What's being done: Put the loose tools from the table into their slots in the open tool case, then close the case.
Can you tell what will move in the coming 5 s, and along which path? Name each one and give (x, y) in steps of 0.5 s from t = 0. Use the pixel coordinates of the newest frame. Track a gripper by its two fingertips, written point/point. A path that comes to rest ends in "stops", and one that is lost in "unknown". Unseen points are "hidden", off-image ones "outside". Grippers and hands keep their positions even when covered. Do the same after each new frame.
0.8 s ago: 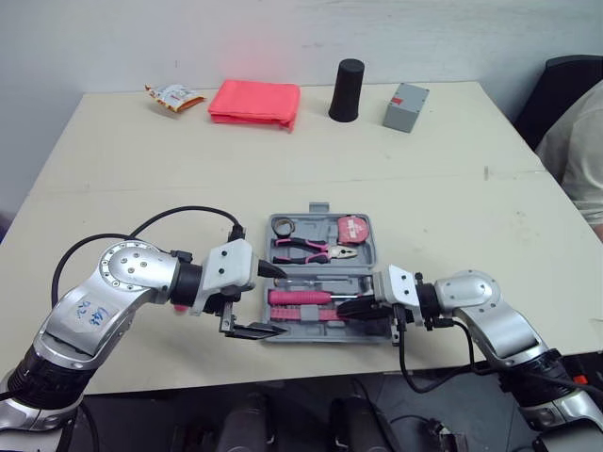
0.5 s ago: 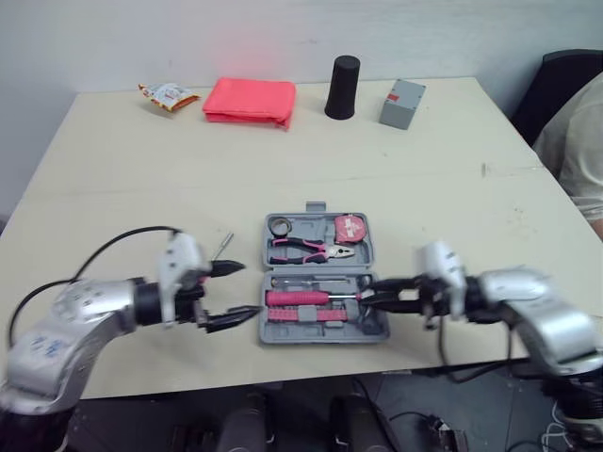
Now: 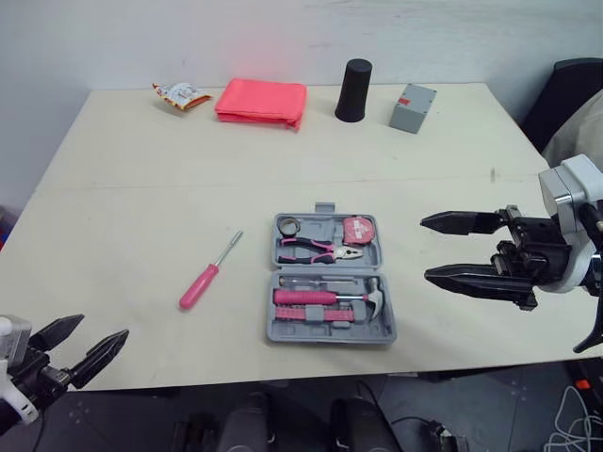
pink-handled screwdriver: (204, 274) (204, 274) (215, 259) (322, 310) (328, 328) stops
left gripper: (85, 315)/(129, 331) (183, 276)/(217, 296) (201, 268)/(214, 277) (298, 304)/(301, 320) (305, 327)/(307, 339) (321, 318)/(319, 333) (329, 318)/(326, 326) (328, 322)/(326, 326) (322, 324)/(321, 329) (242, 276)/(242, 279) (280, 266)/(279, 269)
right gripper: (420, 222)/(424, 274) (394, 239)/(401, 298) (387, 244)/(391, 301) (394, 281)/(400, 339) (398, 284)/(400, 342) (401, 287)/(402, 343) (403, 289)/(402, 344) (403, 289)/(400, 344) (402, 293)/(399, 346) (431, 269)/(419, 297) (383, 271)/(383, 275)

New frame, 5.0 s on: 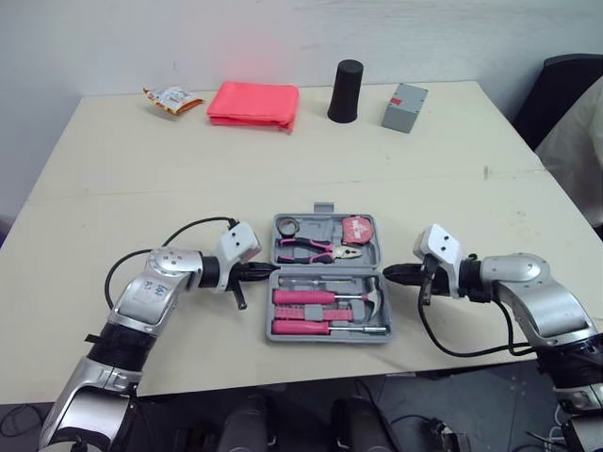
pink-handled screwdriver: (328, 328) (328, 328) (328, 328) (328, 328) (330, 325) (332, 308) (335, 288) hidden hidden hidden hidden
grey plastic tool case: (328, 280) (328, 280) (328, 280) (328, 280) (332, 277) (337, 269) (342, 260) (344, 261) (344, 261) (353, 267) (355, 268)
left gripper: (280, 266)/(279, 269) (264, 249)/(277, 257) (248, 232)/(274, 245) (271, 239)/(277, 245) (275, 238)/(277, 242) (268, 233)/(273, 241) (258, 228)/(269, 241) (208, 243)/(237, 273) (273, 214)/(279, 221) (305, 244)/(305, 246) (360, 266)/(358, 270)
right gripper: (383, 271)/(383, 275) (394, 254)/(383, 265) (405, 236)/(382, 255) (375, 241)/(370, 247) (374, 240)/(372, 244) (387, 233)/(382, 246) (402, 226)/(394, 250) (431, 266)/(415, 306) (391, 303)/(387, 312) (400, 281)/(399, 284) (403, 288)/(403, 290)

